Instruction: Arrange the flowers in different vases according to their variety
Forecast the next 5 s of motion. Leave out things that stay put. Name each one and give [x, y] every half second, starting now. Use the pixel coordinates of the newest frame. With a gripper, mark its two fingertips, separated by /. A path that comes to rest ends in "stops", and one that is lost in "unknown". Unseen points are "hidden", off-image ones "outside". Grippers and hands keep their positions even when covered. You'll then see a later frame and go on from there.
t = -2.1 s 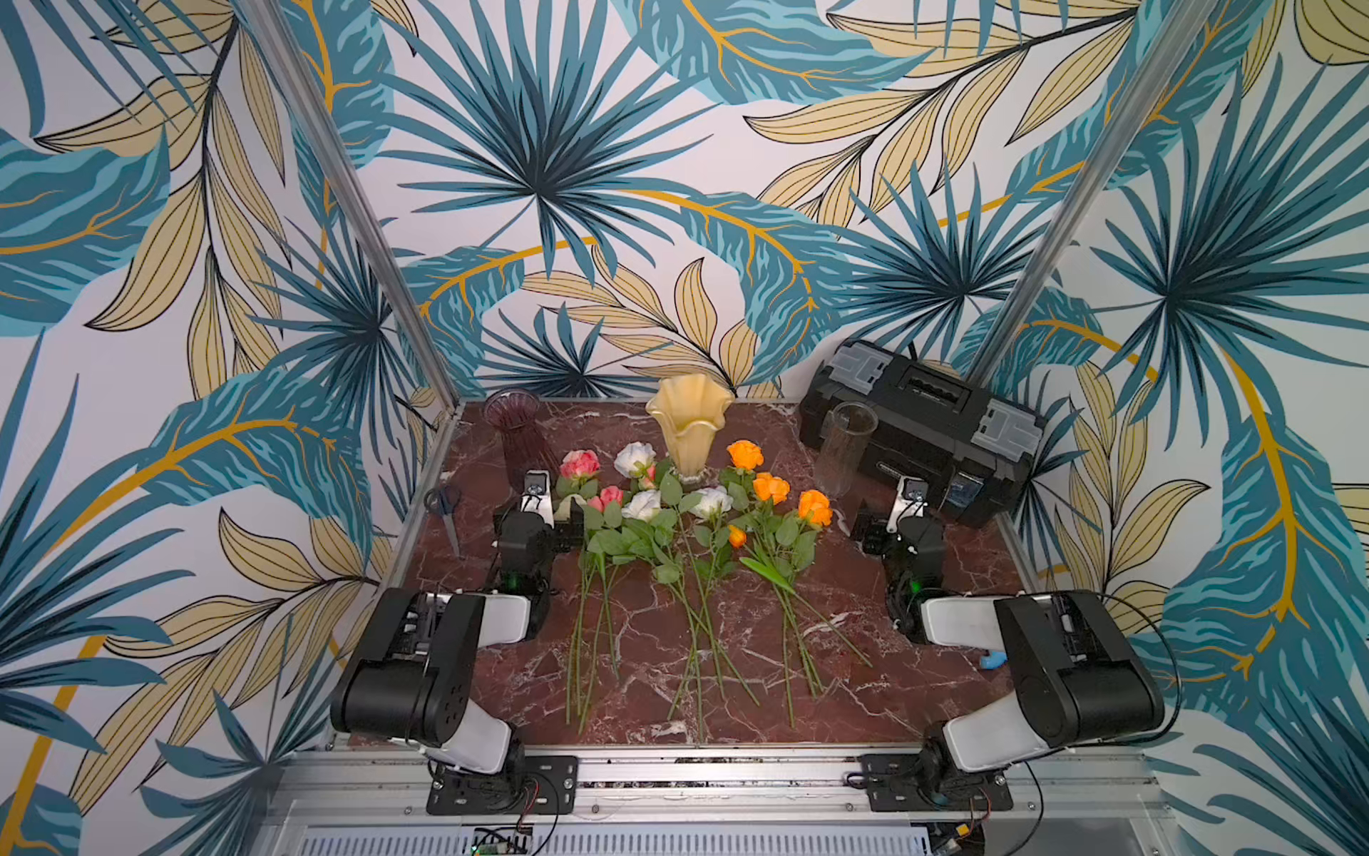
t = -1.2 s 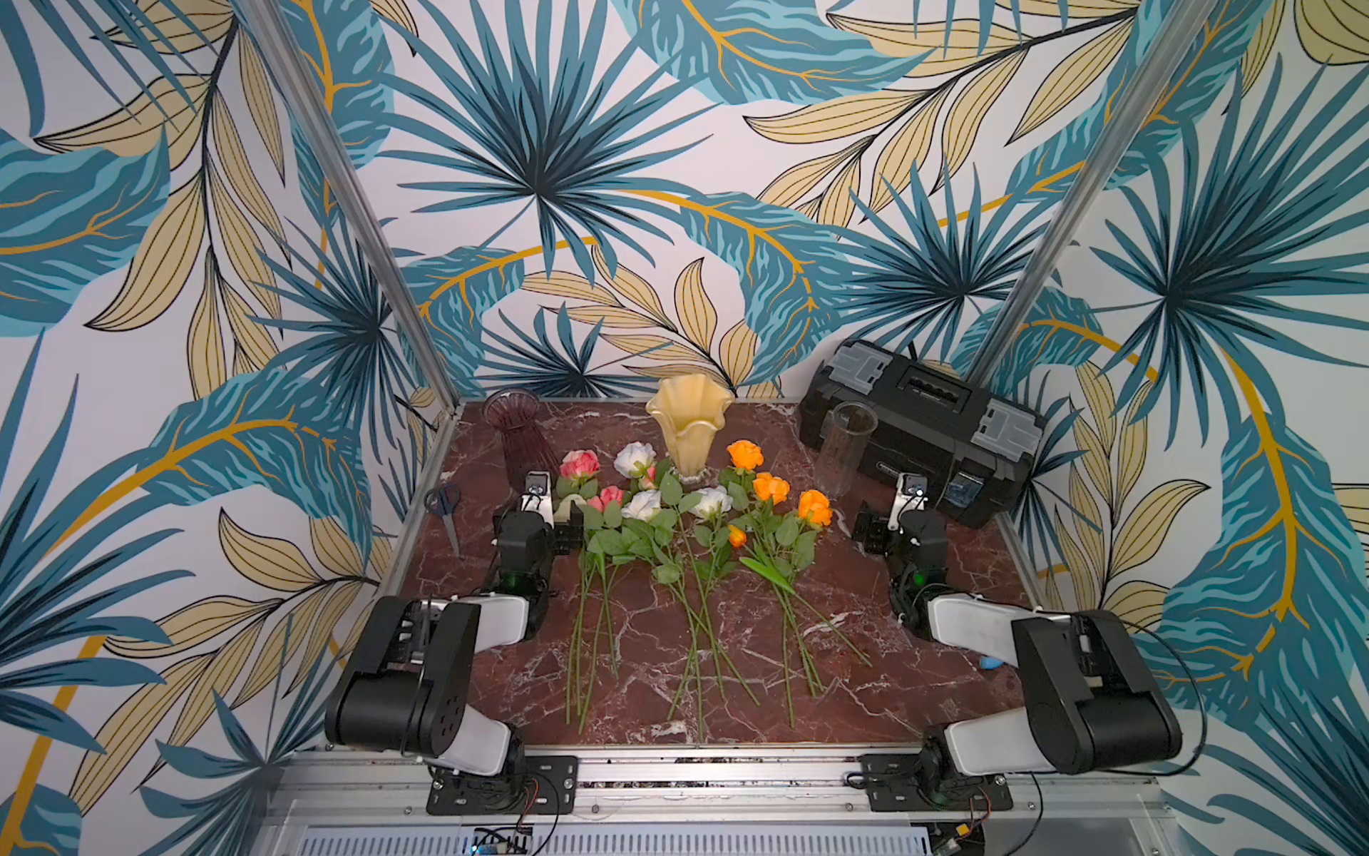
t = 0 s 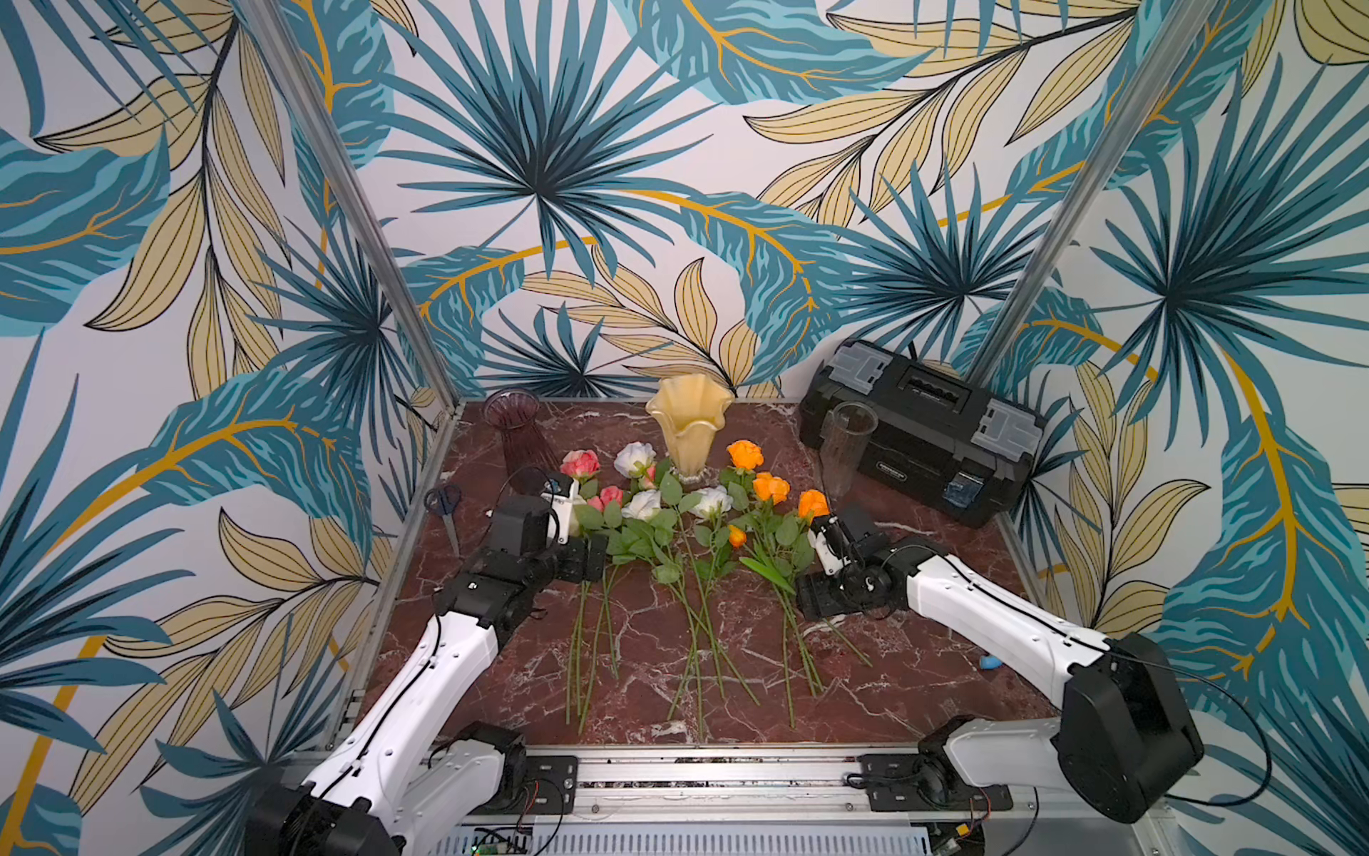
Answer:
orange tulip: [789, 588] [789, 588] [789, 588] [791, 587] [800, 569] [819, 503] [839, 437] [875, 350] [890, 321] [872, 363] [868, 413]
robot's right gripper: [796, 604]/[838, 593] [794, 606]/[826, 595] [793, 603]/[819, 593] [798, 603]/[807, 600] [802, 602]/[804, 602] [817, 582]/[818, 581] [837, 476]/[839, 475] [865, 364]/[867, 364] [878, 336]/[880, 337] [860, 374]/[862, 375] [843, 391]/[879, 395]

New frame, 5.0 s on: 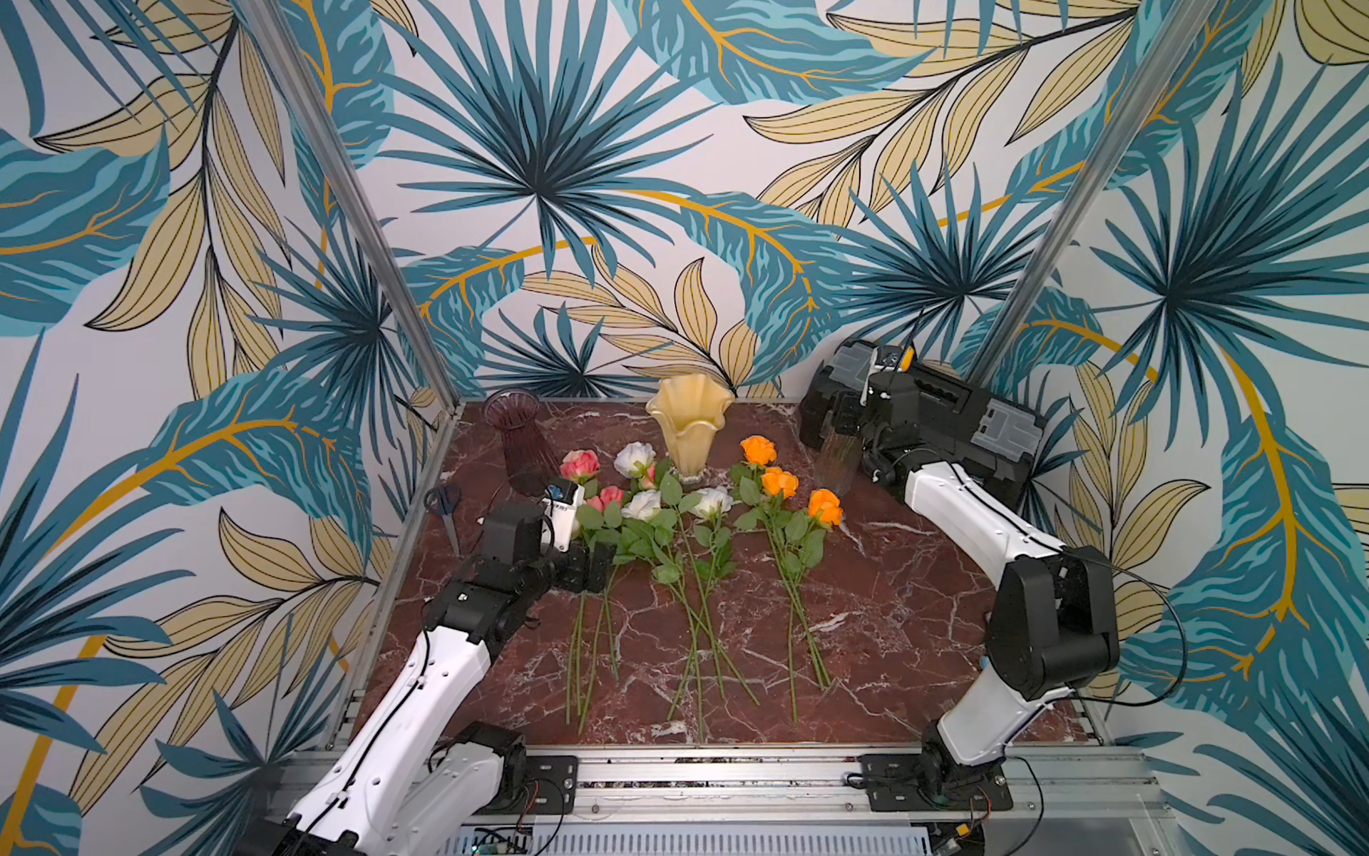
robot's right gripper: [843, 391]/[879, 395] [847, 383]/[904, 389] [840, 445]/[896, 448] [811, 517]/[857, 516] [788, 574]/[821, 573] [791, 588]/[811, 588] [790, 595]/[807, 595] [793, 599]/[810, 599] [799, 598]/[814, 599] stops

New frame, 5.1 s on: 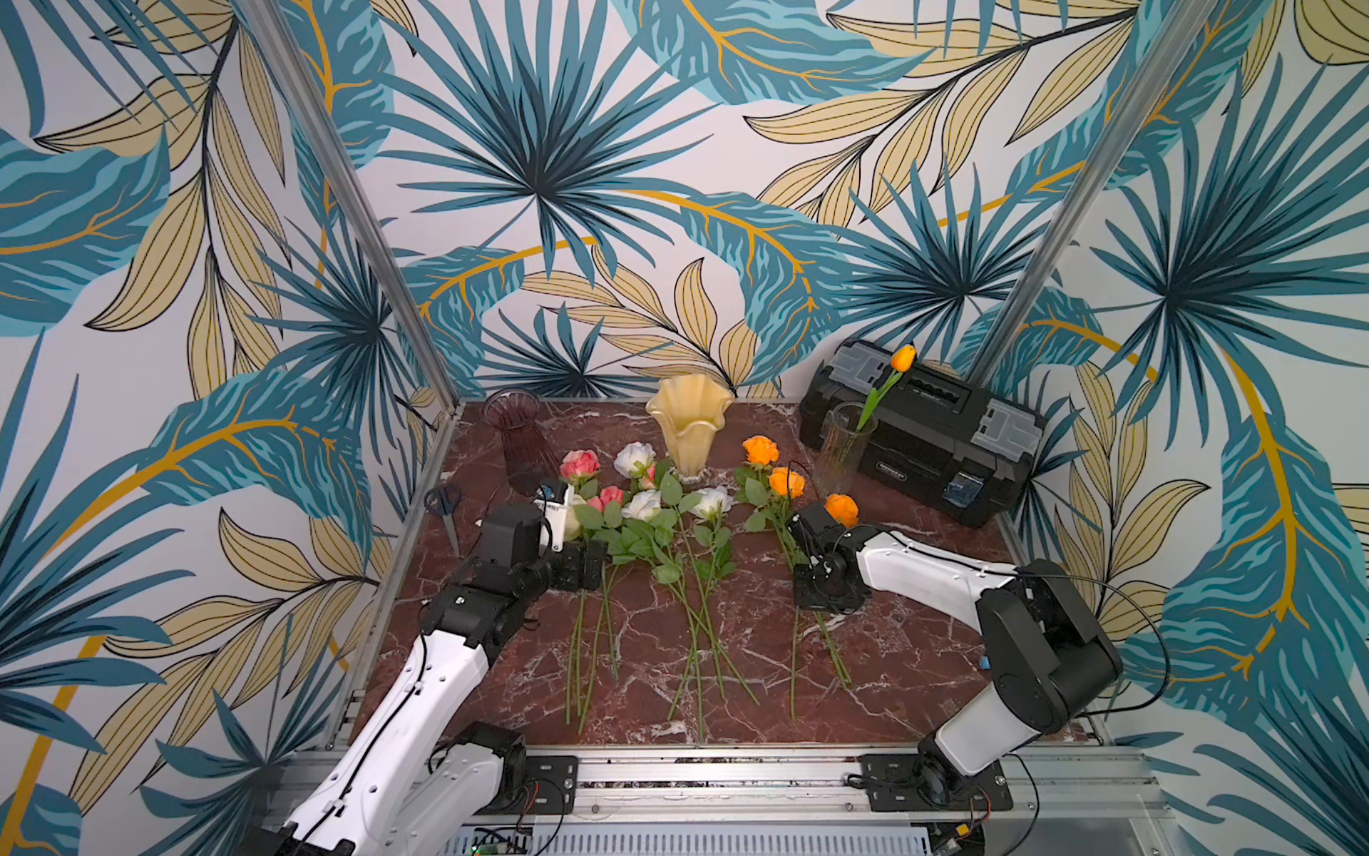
large orange rose: [809, 561] [816, 550] [823, 539] [837, 503] [863, 414] [904, 311] [894, 320] [841, 398] stops
robot's right gripper: [806, 600]/[815, 600] [806, 599]/[807, 599] [816, 585]/[818, 585] [832, 557]/[834, 557] [853, 488]/[854, 488] [879, 381]/[880, 381] [874, 334]/[875, 334] [852, 346]/[878, 347] [830, 375]/[868, 388] [814, 422]/[844, 443] [808, 423]/[826, 441]

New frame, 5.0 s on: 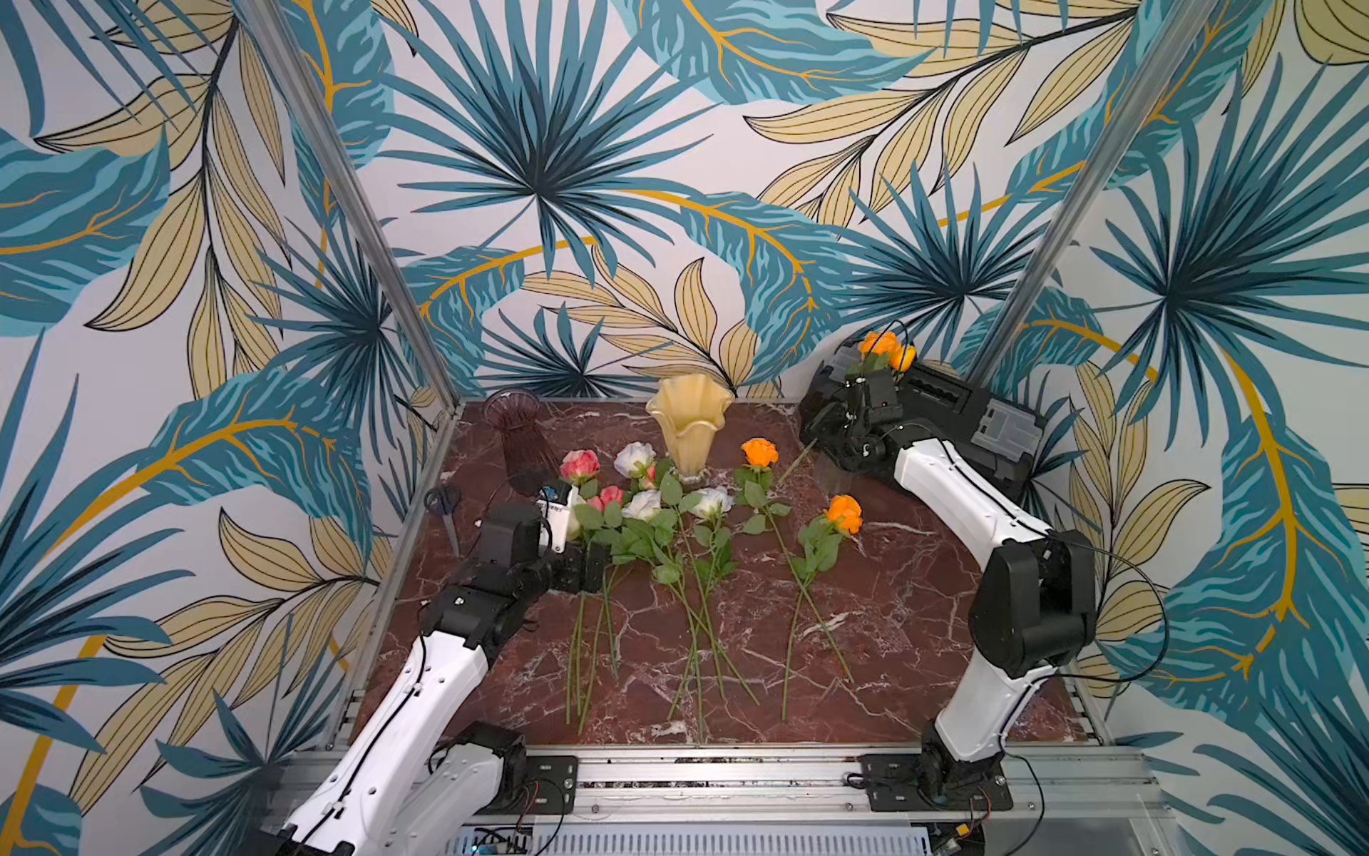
large orange rose: [843, 402] [843, 396] [858, 334] [876, 291] [878, 294] [876, 305] [875, 317] [870, 343] [866, 368] stops
robot's left gripper: [555, 535]/[610, 549] [554, 535]/[609, 549] [554, 535]/[609, 549] [554, 535]/[609, 548] [554, 535]/[609, 549] [554, 535]/[609, 549] [553, 535]/[609, 549] [553, 535]/[608, 549] [553, 536]/[608, 548] [552, 565]/[609, 571] [554, 577]/[611, 583]
robot's right gripper: [808, 423]/[826, 441] [817, 427]/[818, 428] [824, 392]/[826, 392] [856, 353]/[858, 353] [864, 348]/[866, 348] [877, 340]/[879, 340] [866, 364]/[873, 366] [853, 367]/[908, 379] [840, 385]/[904, 395] [815, 459]/[874, 459] [769, 517]/[814, 511]

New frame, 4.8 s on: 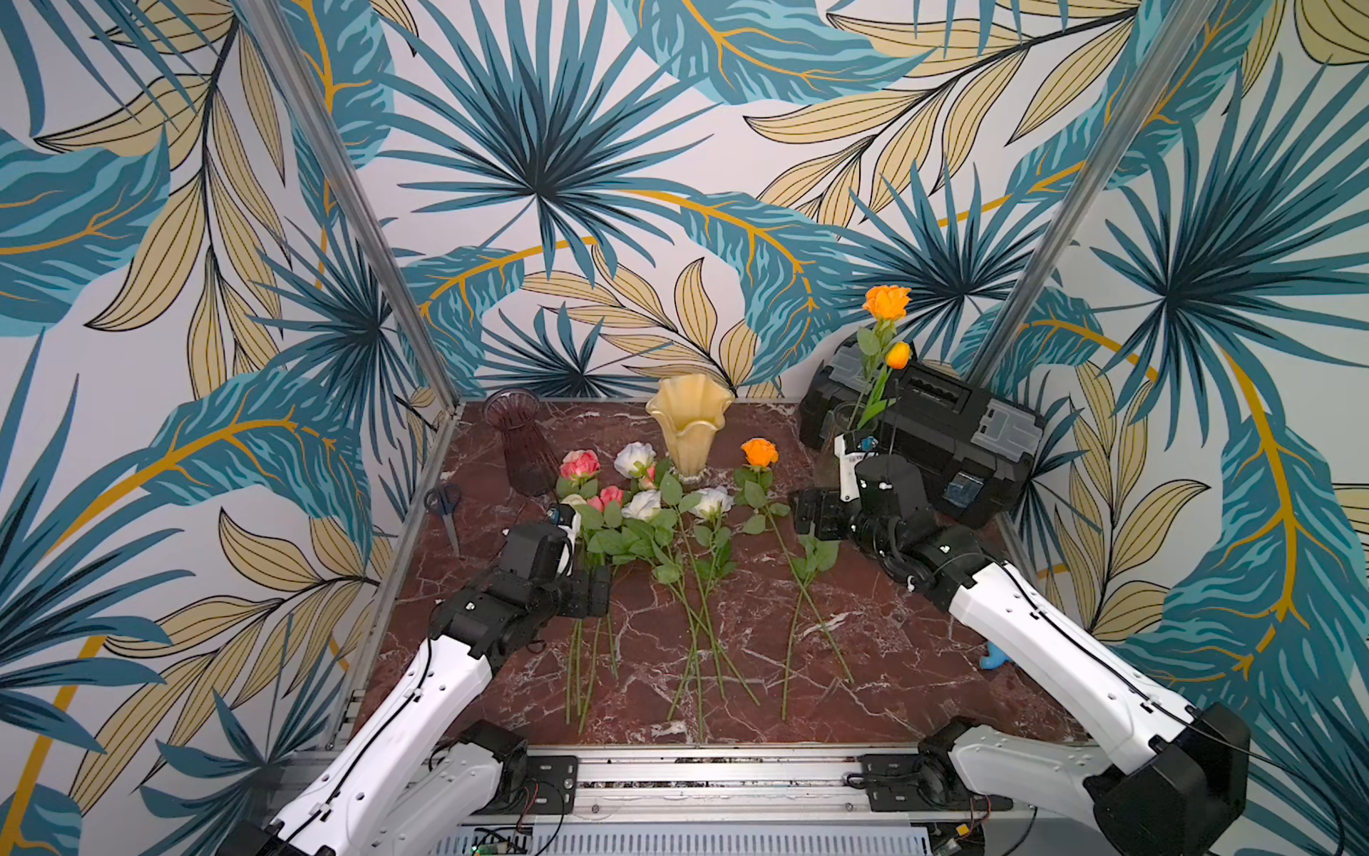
white rose: [680, 548] [680, 548] [680, 548] [680, 548] [680, 548] [680, 548] [679, 549] [680, 552] [684, 533] [691, 445] [708, 246]
robot's right gripper: [787, 497]/[839, 494] [730, 561]/[766, 552] [701, 600]/[726, 592] [698, 620]/[718, 612] [699, 612]/[717, 606] [698, 613]/[713, 607] [699, 612]/[703, 611] [706, 609]/[708, 609] [709, 591]/[712, 590] [723, 540]/[725, 539] [714, 377]/[717, 376]

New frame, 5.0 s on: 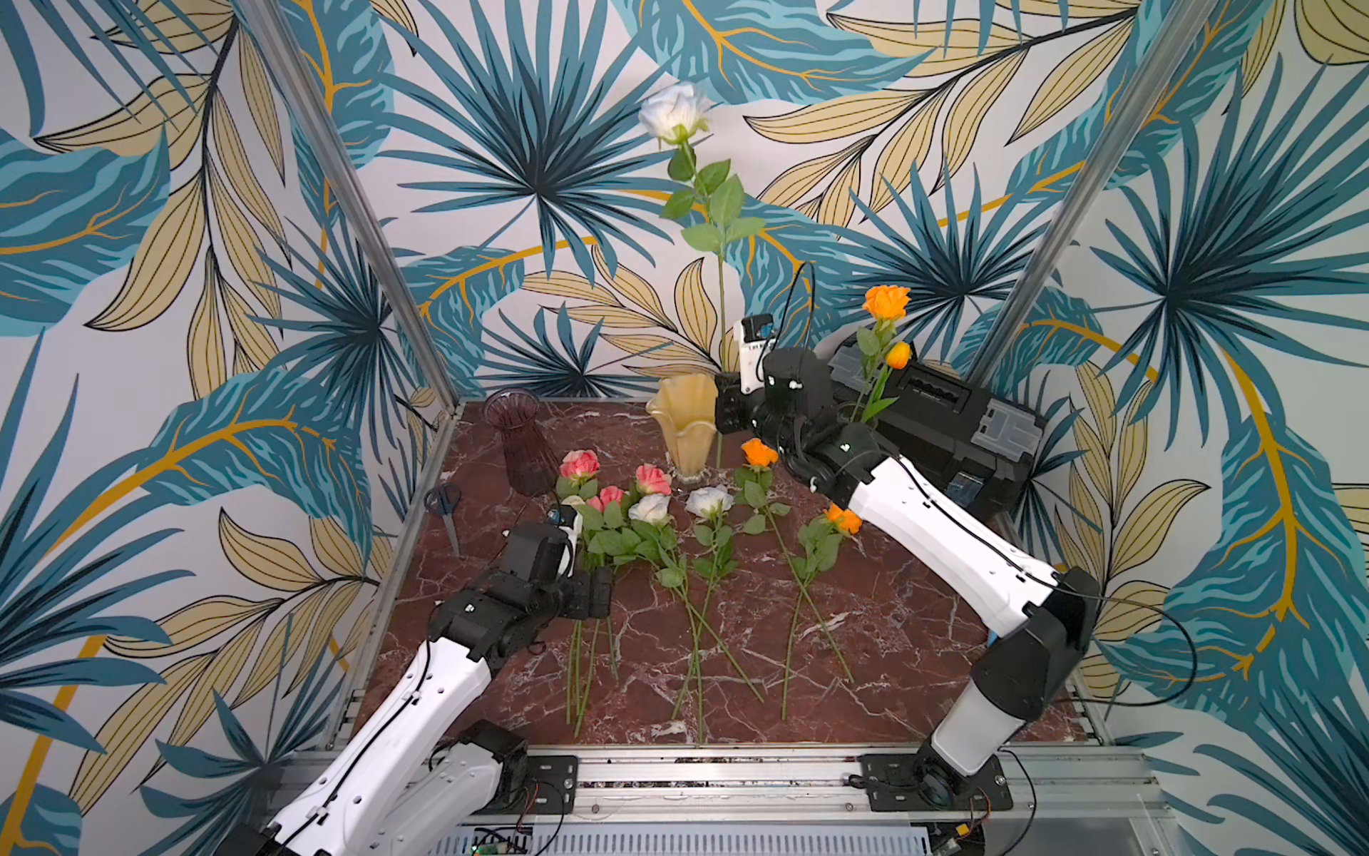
white rose: [708, 246] [699, 182] [699, 274] [718, 328] [741, 345] [781, 347] stops
robot's right gripper: [714, 377]/[717, 377] [698, 312]/[700, 311] [698, 376]/[700, 376] [687, 385]/[722, 379] [700, 368]/[745, 361] [732, 430]/[779, 420] [775, 493]/[822, 482] [782, 561]/[824, 554] [767, 569]/[800, 560] [764, 569]/[792, 561] [760, 563]/[784, 556]

